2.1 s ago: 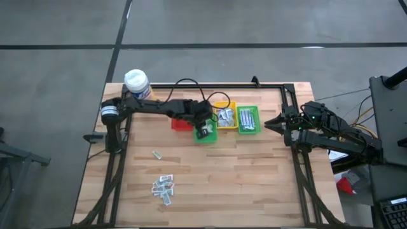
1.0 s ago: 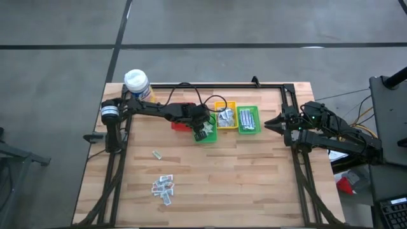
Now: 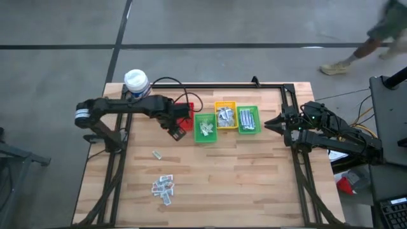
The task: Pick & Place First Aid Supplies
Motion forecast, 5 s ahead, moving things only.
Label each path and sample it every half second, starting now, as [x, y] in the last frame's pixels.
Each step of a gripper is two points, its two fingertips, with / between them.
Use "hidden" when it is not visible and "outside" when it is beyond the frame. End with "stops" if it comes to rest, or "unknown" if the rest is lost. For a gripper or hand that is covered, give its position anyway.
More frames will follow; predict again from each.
robot's left gripper: [171, 124]/[175, 129] [156, 133]/[161, 136] [153, 142]/[158, 145] [152, 147]/[156, 150] [152, 147]/[157, 150] [153, 148]/[157, 151] [151, 150]/[155, 153] [152, 151]/[153, 152] [152, 151]/[152, 151] [156, 146]/[156, 146] [158, 145]/[158, 145]

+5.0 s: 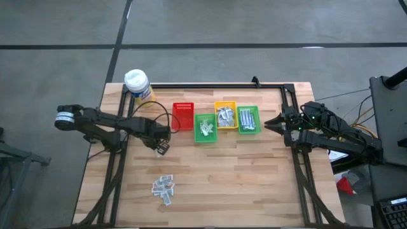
small white ointment packet: [158, 153] [158, 153] [158, 153] [158, 153] [158, 153] [158, 153] [162, 151] [165, 149] [167, 148] hidden hidden
robot's left gripper: [158, 145]/[158, 145] [157, 148]/[161, 149] [157, 148]/[164, 148] [156, 150]/[162, 149] [156, 151]/[162, 150] [158, 150]/[162, 150] [159, 149]/[162, 148] [164, 147]/[166, 147] [170, 145]/[173, 145] [188, 141]/[190, 141] [199, 129]/[201, 130]

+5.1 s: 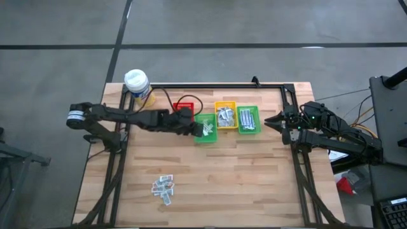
robot's left gripper: [200, 126]/[202, 127] [206, 120]/[208, 121] [207, 121]/[209, 123] [204, 125]/[205, 127] [204, 126]/[206, 128] [203, 124]/[207, 129] [192, 130]/[198, 135] [180, 142]/[186, 148] [178, 155]/[182, 163] [175, 169]/[179, 177] [168, 173]/[171, 181]

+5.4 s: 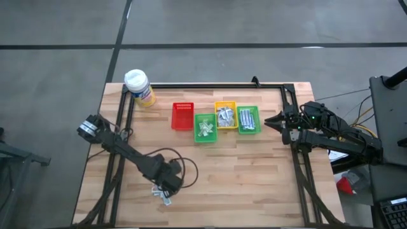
robot's left gripper: [167, 175]/[170, 183] [170, 174]/[173, 182] [171, 175]/[173, 183] [169, 177]/[171, 186] [170, 178]/[171, 185] [170, 181]/[170, 184] [169, 184]/[169, 184] [171, 185]/[171, 185] [172, 182]/[172, 184] [171, 179]/[173, 186] [170, 178]/[171, 184]

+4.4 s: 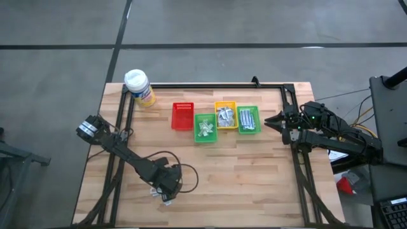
robot's left gripper: [171, 179]/[173, 186] [170, 178]/[171, 184] [170, 179]/[171, 182] [171, 179]/[171, 183] [170, 178]/[171, 184] [171, 179]/[171, 182] [171, 180]/[171, 180] [171, 180]/[171, 180] [170, 178]/[170, 178] [173, 169]/[174, 173] [170, 173]/[171, 178]

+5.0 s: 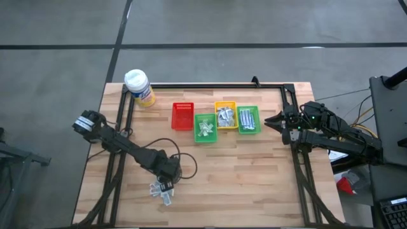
wrapped adhesive bandage: hidden hidden hidden [164, 179] [165, 177] [166, 174] hidden hidden [187, 106] [183, 110] [182, 114]
robot's left gripper: [170, 173]/[171, 178] [170, 175]/[171, 179] [171, 177]/[172, 181] [171, 178]/[172, 181] [174, 180]/[174, 180] [175, 173]/[175, 173] [182, 133]/[182, 133] [186, 100]/[186, 100] [190, 96]/[190, 96] [184, 104]/[184, 104] [183, 109]/[183, 109]

